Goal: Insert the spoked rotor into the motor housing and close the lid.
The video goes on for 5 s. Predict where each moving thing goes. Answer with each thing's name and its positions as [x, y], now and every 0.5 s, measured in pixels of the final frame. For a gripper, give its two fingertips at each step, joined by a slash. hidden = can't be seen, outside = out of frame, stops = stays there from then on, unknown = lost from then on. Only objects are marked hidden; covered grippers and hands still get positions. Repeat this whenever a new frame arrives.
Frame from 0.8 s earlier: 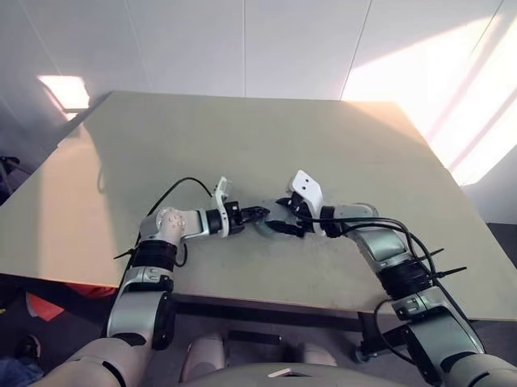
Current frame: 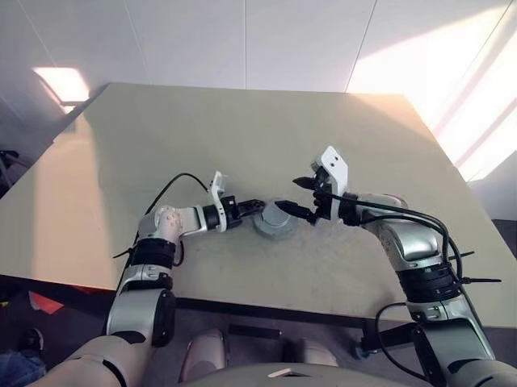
grey motor housing with lid: [275, 219] [275, 219] [274, 219] [265, 218] [257, 217] [257, 216] [255, 215] [252, 211] [252, 203] [251, 194] [252, 170]
left gripper: [265, 203]/[259, 210] [266, 203]/[259, 210] [259, 202]/[254, 209] [256, 198]/[248, 206] [254, 196]/[244, 205] [251, 202]/[243, 209] [248, 203]/[242, 210] [244, 198]/[238, 205] [240, 194]/[235, 200] [236, 190]/[232, 195] [230, 175]/[229, 184]
right gripper: [274, 202]/[292, 181] [309, 211]/[313, 213] [284, 213]/[296, 222] [267, 211]/[284, 223] [256, 212]/[274, 225] [254, 210]/[273, 223] [253, 206]/[272, 220] [253, 199]/[269, 214] [256, 191]/[269, 204] [260, 184]/[268, 195] [265, 162]/[270, 174]

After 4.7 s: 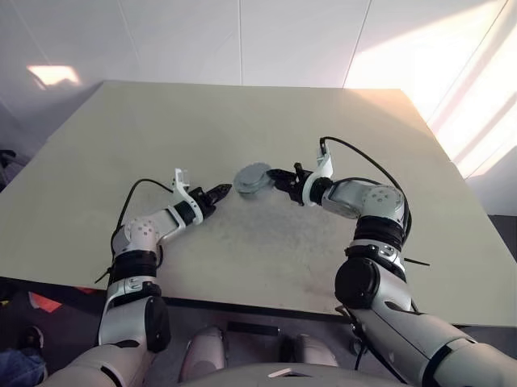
grey motor housing with lid: [254, 181] [250, 164] [247, 147] [245, 133] [245, 131] [233, 149] [236, 148] [238, 149] [239, 151] [199, 163] [154, 174]
left gripper: [232, 185]/[227, 191] [229, 169]/[230, 180] [227, 154]/[233, 169] [225, 141]/[237, 160] [226, 141]/[238, 159] [247, 140]/[254, 160] [240, 137]/[244, 160] [238, 137]/[240, 159] [239, 139]/[239, 158] [196, 149]/[197, 165] [142, 154]/[148, 172]
right gripper: [267, 172]/[271, 183] [264, 156]/[269, 168] [262, 140]/[266, 153] [260, 127]/[263, 141] [260, 126]/[263, 139] [248, 142]/[253, 154] [249, 143]/[253, 155] [249, 141]/[256, 156] [250, 137]/[260, 156] [260, 131]/[270, 152] [262, 137]/[271, 156]

